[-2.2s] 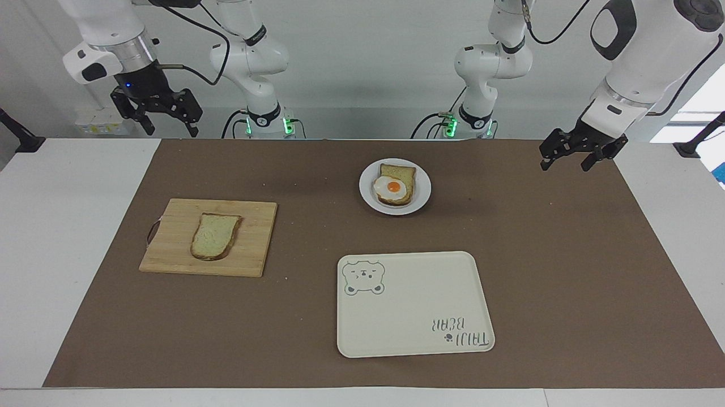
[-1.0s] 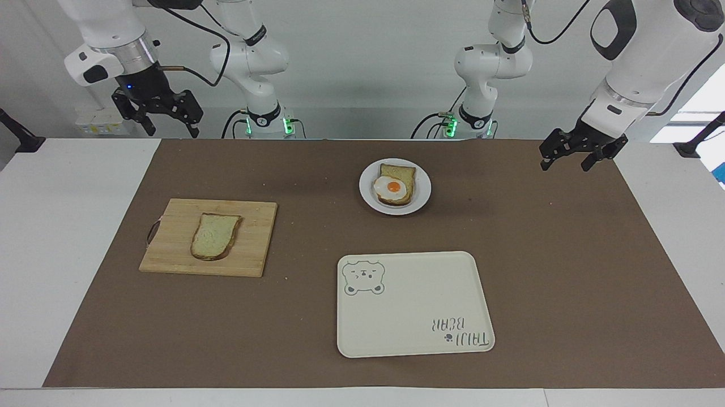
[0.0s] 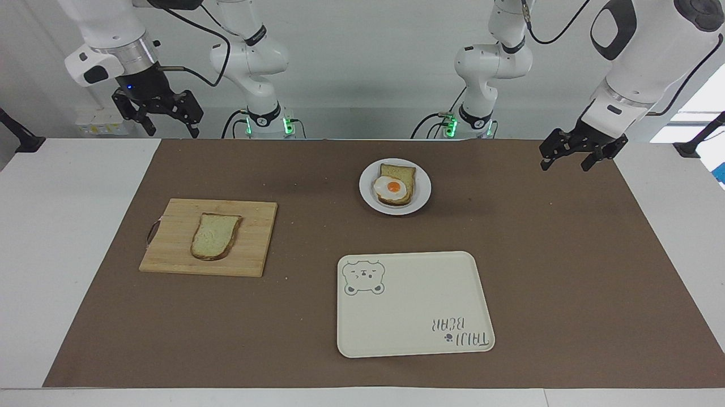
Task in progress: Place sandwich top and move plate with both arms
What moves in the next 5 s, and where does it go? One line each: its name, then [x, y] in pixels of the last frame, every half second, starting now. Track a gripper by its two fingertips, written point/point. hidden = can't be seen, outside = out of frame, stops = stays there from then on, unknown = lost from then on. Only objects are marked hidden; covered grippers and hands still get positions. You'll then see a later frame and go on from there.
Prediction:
robot's right gripper: [154, 133]/[194, 135] [154, 133]/[194, 135] [154, 133]/[194, 135] [154, 133]/[194, 135] [154, 139]/[194, 141] [155, 158]/[194, 159] [152, 192]/[188, 194] [155, 230]/[188, 228] [174, 248]/[204, 244] [181, 247]/[210, 244] [192, 247]/[208, 245]

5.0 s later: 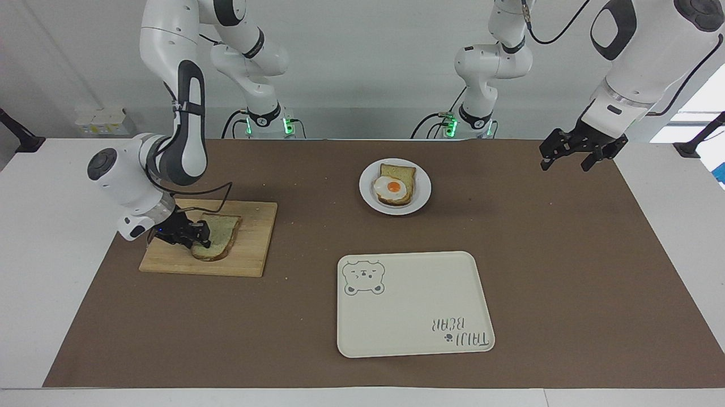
plain bread slice: [215, 236] [215, 236] [216, 236] [222, 224] [253, 205] [307, 193] [361, 188] [388, 186] [397, 186] stops
robot's left gripper: [546, 167]/[583, 168] [546, 167]/[583, 168] [546, 167]/[583, 168] [546, 167]/[583, 168] [546, 167]/[583, 168] [546, 167]/[583, 168] [546, 167]/[583, 168] [546, 167]/[583, 168] [546, 167]/[583, 168] [546, 167]/[583, 168] [523, 173]/[558, 175]
robot's right gripper: [192, 247]/[208, 245] [196, 247]/[203, 246] [197, 247]/[201, 247] [200, 235]/[204, 234] [229, 213]/[233, 211] [290, 202]/[294, 201] [346, 197]/[350, 196] [378, 196]/[383, 195] [387, 195]/[391, 194] [384, 197]/[388, 196] [368, 202]/[393, 197]

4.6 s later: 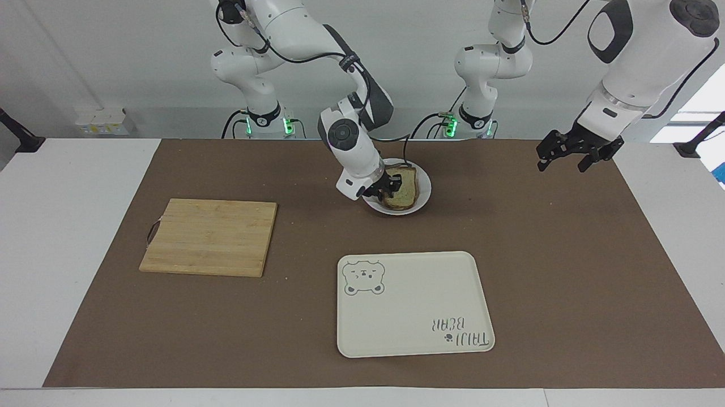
robot's left gripper: [543, 168]/[580, 168] [512, 177]/[545, 180] [467, 177]/[496, 185] [438, 188]/[463, 197] [425, 187]/[447, 198] [417, 186]/[430, 193] [413, 188]/[425, 194] [414, 189]/[417, 191] [412, 186]/[414, 187] [419, 184]/[421, 185] [430, 189]/[431, 191]
robot's right gripper: [382, 197]/[390, 196] [362, 205]/[391, 199] [322, 213]/[355, 208] [286, 194]/[323, 192] [253, 167]/[292, 167] [217, 146]/[257, 149] [180, 132]/[218, 138] [152, 132]/[192, 136] [159, 142]/[199, 145] [156, 143]/[196, 145] [154, 139]/[195, 141]

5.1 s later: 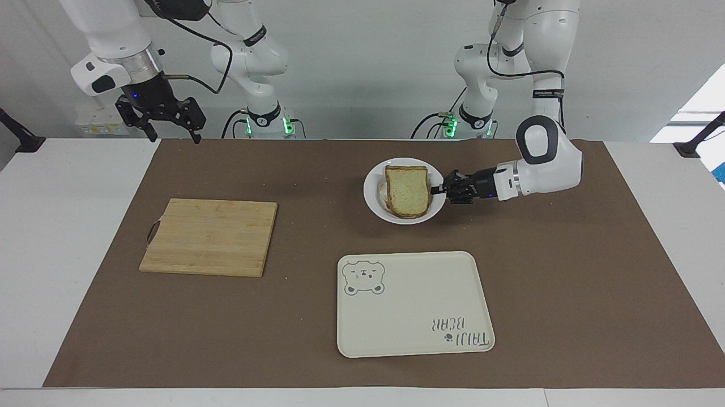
plain bread slice: [408, 191] [418, 217] [422, 245] [423, 275] [423, 281] [415, 289] stops
white round plate: [404, 191] [413, 216] [417, 243] [418, 272] [419, 279] [414, 287] stops
bread slice with egg topping: [406, 189] [414, 213] [418, 240] [418, 269] [419, 277] [413, 284] stops
fried egg: [399, 192] [407, 218] [410, 246] [411, 275] [413, 282] [407, 290] stops
robot's left gripper: [432, 193]/[433, 194] [444, 215]/[445, 216] [451, 238]/[452, 239] [449, 268]/[451, 269] [450, 274]/[451, 275] [443, 281]/[445, 282] [442, 283]/[445, 285] [454, 275]/[473, 286] [487, 254]/[517, 268] [533, 225]/[573, 232] [556, 187]/[596, 190]

